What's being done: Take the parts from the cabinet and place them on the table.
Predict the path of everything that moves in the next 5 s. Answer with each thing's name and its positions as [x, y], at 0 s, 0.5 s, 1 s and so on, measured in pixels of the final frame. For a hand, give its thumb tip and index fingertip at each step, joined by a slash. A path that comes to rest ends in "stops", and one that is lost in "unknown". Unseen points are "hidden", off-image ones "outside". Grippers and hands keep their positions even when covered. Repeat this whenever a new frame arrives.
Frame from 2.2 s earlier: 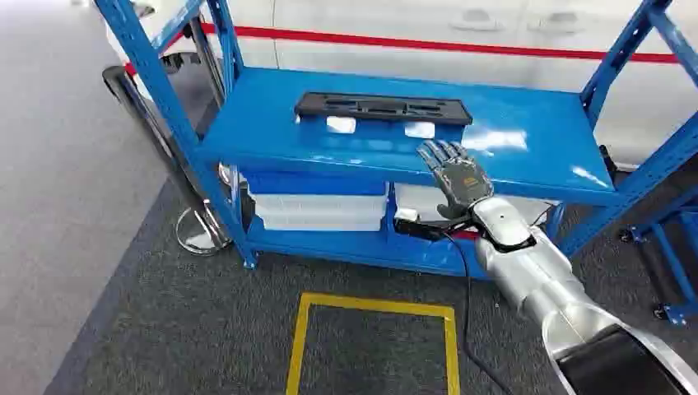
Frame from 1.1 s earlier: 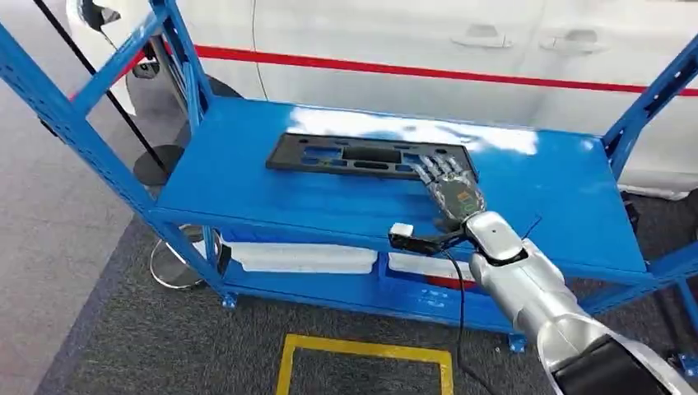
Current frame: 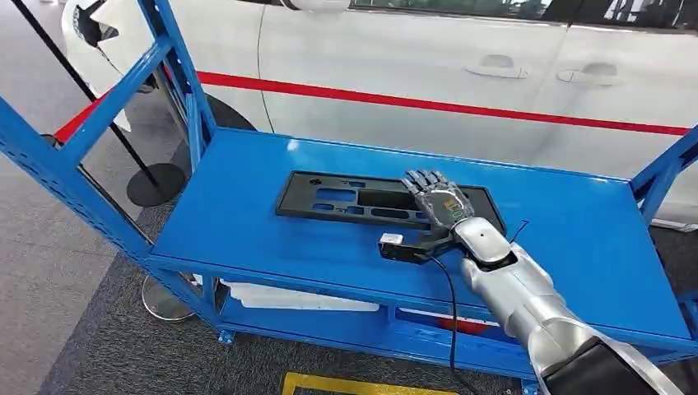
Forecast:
black license plate holder: [389, 204] [388, 201] [386, 197] [386, 195] [388, 193] [390, 191] [390, 190] [390, 190] [390, 117] [386, 50] [377, 65]
right robot hand: [423, 226]/[402, 180] [422, 222]/[406, 185] [421, 218]/[410, 189] [420, 214]/[413, 191] [422, 209]/[414, 187] [423, 204]/[414, 183] [423, 203]/[414, 182] [422, 203]/[413, 182] [433, 138]/[422, 116] [439, 80]/[427, 56] [432, 99]/[421, 75]

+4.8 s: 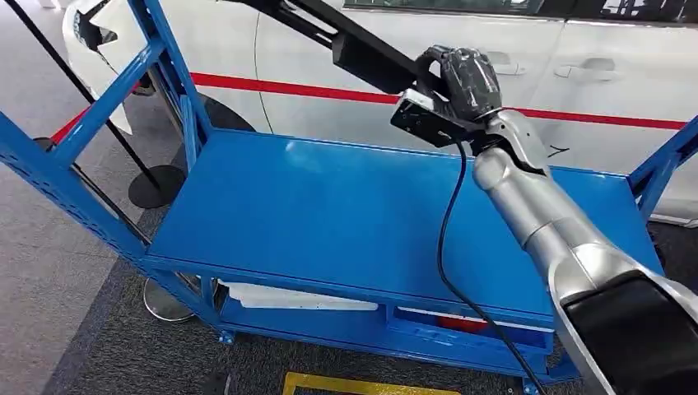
black license plate holder: [376, 57] [381, 71] [392, 62] [396, 62] [400, 61] [406, 60] [401, 65] [401, 65] [410, 81] [412, 101] [417, 118]
right robot hand: [431, 89]/[419, 65] [435, 106]/[425, 84] [444, 101]/[435, 78] [444, 106]/[442, 81] [444, 110]/[448, 85] [445, 112]/[455, 86] [442, 120]/[450, 93] [441, 120]/[450, 93] [447, 136]/[457, 109] [451, 161]/[461, 134] [458, 174]/[464, 147]

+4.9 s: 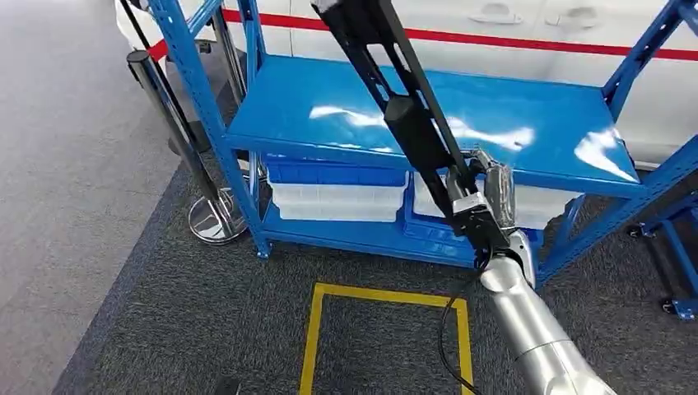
black license plate holder: [413, 120] [433, 110] [523, 68] [547, 102] [571, 131] [583, 139] [596, 146] [604, 153] [607, 158] stops
right robot hand: [454, 181]/[464, 155] [476, 143]/[468, 117] [553, 87]/[544, 61] [587, 91]/[580, 55] [625, 92]/[622, 45] [649, 97]/[646, 46] [660, 105]/[657, 55] [669, 112]/[666, 63] [674, 120]/[672, 69] stops

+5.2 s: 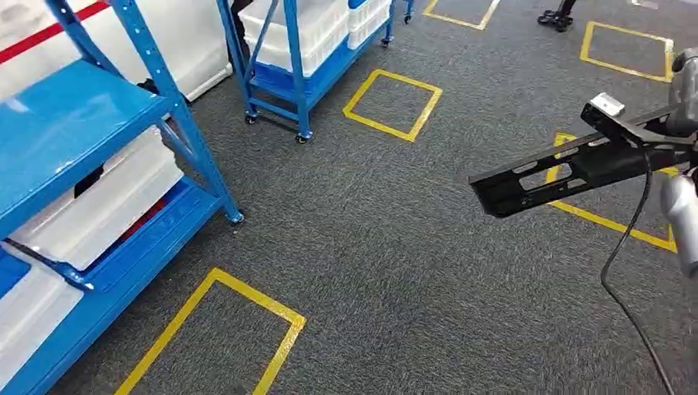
black license plate holder: [609, 157] [606, 151] [582, 147] [575, 149] [568, 152] [569, 151] [556, 151] [569, 147] [597, 142] [630, 143] [634, 136]
right robot hand: [675, 118]/[673, 70] [675, 111]/[674, 62] [642, 112]/[640, 65] [631, 115]/[631, 67] [619, 117]/[622, 69] [624, 115]/[629, 66] [609, 115]/[614, 68] [625, 110]/[629, 63] [659, 103]/[664, 55] [695, 102]/[696, 57] [693, 113]/[696, 68]

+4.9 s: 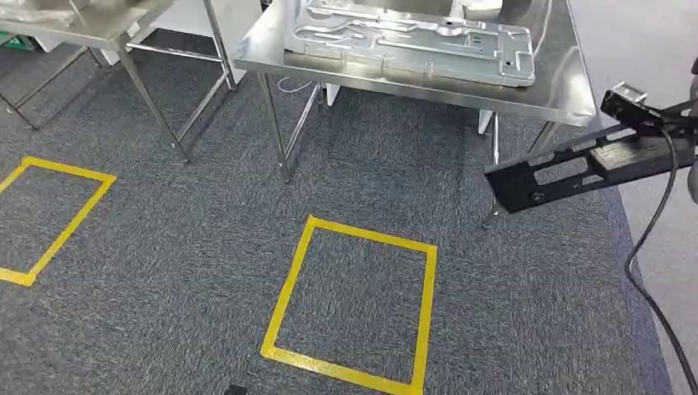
black license plate holder: [628, 153] [655, 68] [650, 70] [671, 74] [681, 97] [689, 111] [694, 112] [623, 122] [533, 135] [443, 148] [431, 95]
right robot hand: [693, 113]/[696, 68] outside outside outside outside outside outside outside outside [445, 127]/[421, 87] [454, 67]/[429, 26]

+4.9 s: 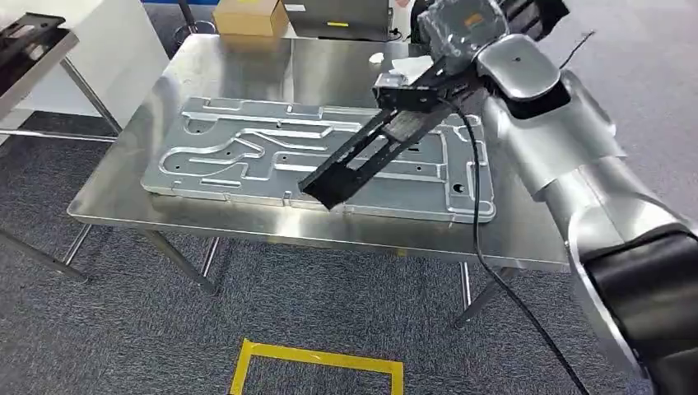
black license plate holder: [431, 103] [434, 65] [443, 79] [449, 89] [449, 99] [411, 114] [350, 143] [318, 166] [249, 256] [280, 276] [314, 257]
right robot hand: [450, 76]/[423, 33] [469, 29]/[452, 1] [481, 40]/[464, 3] [481, 56]/[462, 16] [478, 82]/[455, 43] [437, 105]/[413, 67] [381, 135]/[357, 97] [340, 166]/[314, 128] [286, 235]/[256, 207] [306, 244]/[273, 215] [334, 226]/[305, 193]

